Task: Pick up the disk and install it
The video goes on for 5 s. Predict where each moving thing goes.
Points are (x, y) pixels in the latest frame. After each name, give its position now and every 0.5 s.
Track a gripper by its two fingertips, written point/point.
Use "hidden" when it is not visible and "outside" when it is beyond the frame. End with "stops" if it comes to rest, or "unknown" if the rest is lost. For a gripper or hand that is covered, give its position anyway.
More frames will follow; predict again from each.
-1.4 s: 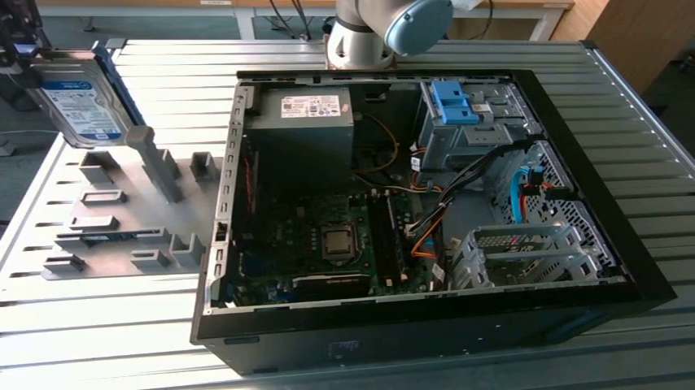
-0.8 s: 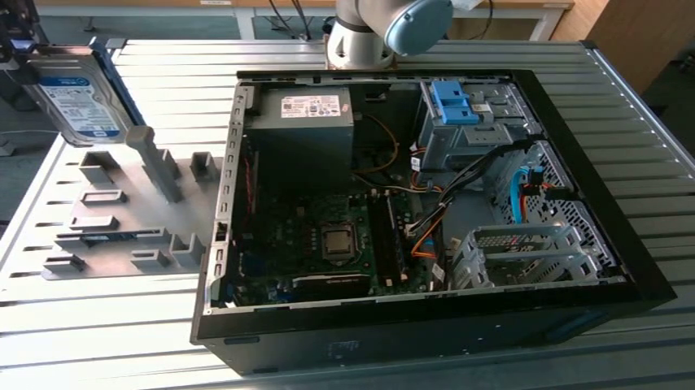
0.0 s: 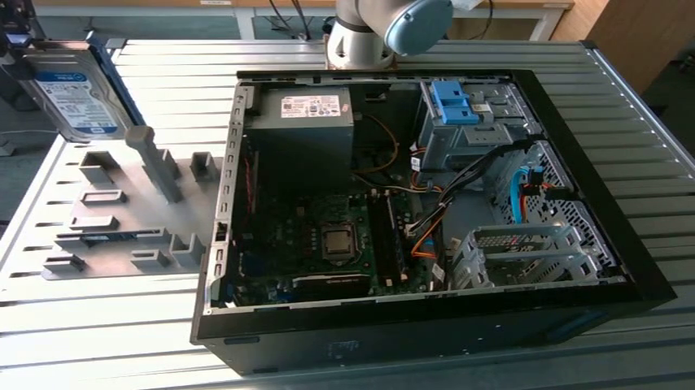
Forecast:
hard disk in blue caddy: (80, 92) (79, 89) (77, 86) (75, 83) (73, 80) (71, 77) (69, 74) (67, 71) (65, 69) (64, 67) (62, 64)
gripper: (44, 66)/(34, 80) (42, 62)/(31, 76) (39, 58)/(28, 72) (37, 55)/(26, 69) (34, 52)/(24, 66) (32, 50)/(21, 63) (29, 46)/(18, 59) (27, 42)/(16, 56) (25, 40)/(13, 53) (23, 37)/(11, 50) (21, 34)/(9, 47)

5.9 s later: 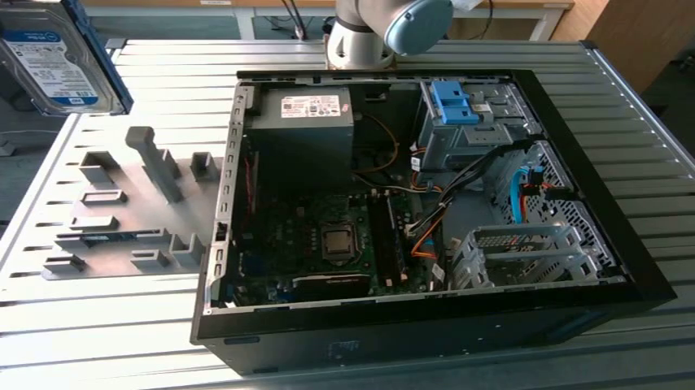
hard disk in blue caddy: (58, 57) (54, 53) (51, 48) (48, 43) (45, 39) (42, 34) (39, 30) (37, 26) (34, 22) (31, 18) (28, 13)
gripper: (15, 26)/(2, 39) (10, 19)/outside (6, 14)/outside (2, 8)/outside outside outside outside outside outside outside outside

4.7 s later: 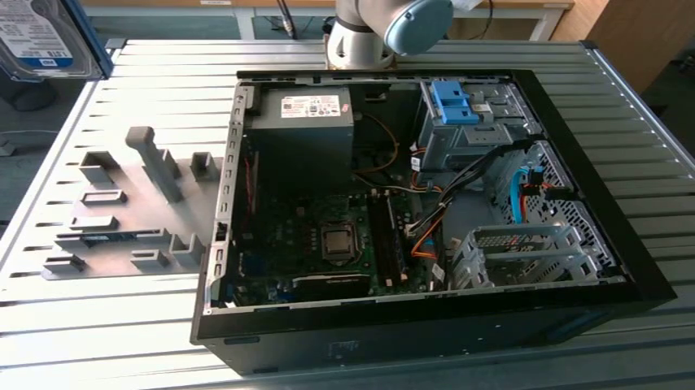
hard disk in blue caddy: (30, 16) (27, 12) (23, 7) (20, 2) (20, 2) (22, 2) (28, 2) (33, 2) (37, 2) (41, 2) (45, 2)

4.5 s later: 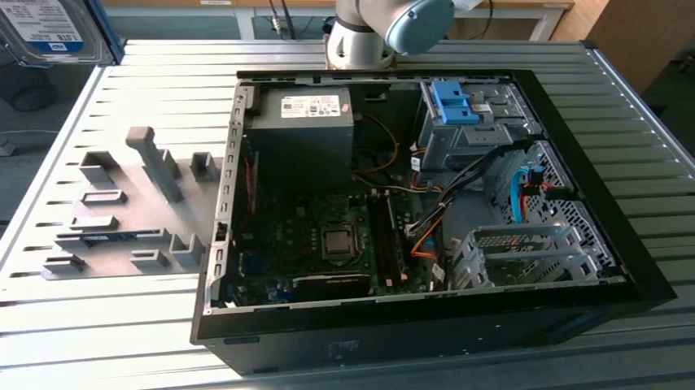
hard disk in blue caddy: (41, 2) (45, 2) (49, 2) (52, 2) (56, 2) (59, 2) (63, 2) (67, 2) (70, 2) (74, 2) (78, 2)

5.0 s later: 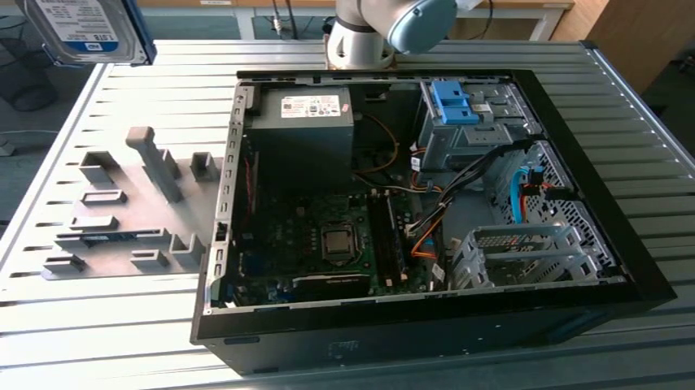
hard disk in blue caddy: (78, 2) (81, 2) (84, 2) (89, 2) (94, 2) (99, 2) (102, 2) (103, 3) stops

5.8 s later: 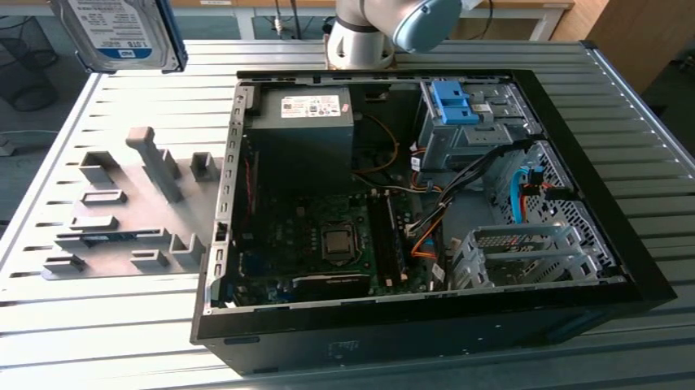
hard disk in blue caddy: (113, 8) (117, 8) (121, 8) (126, 8) (130, 8) (134, 8) (137, 8) (140, 8) stops

